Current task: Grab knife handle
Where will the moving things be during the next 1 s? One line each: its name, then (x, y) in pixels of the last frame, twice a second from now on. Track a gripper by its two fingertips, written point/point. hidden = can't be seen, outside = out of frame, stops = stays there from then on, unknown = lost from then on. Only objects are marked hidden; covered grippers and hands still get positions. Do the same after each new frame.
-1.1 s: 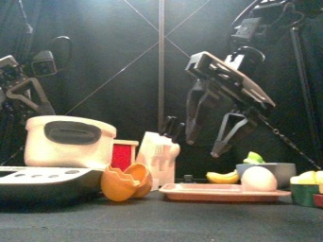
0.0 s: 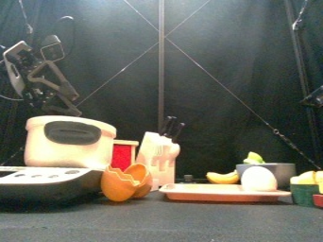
left gripper: (78, 98)/(80, 115) (102, 88)/(104, 107) (125, 88)/(125, 106)

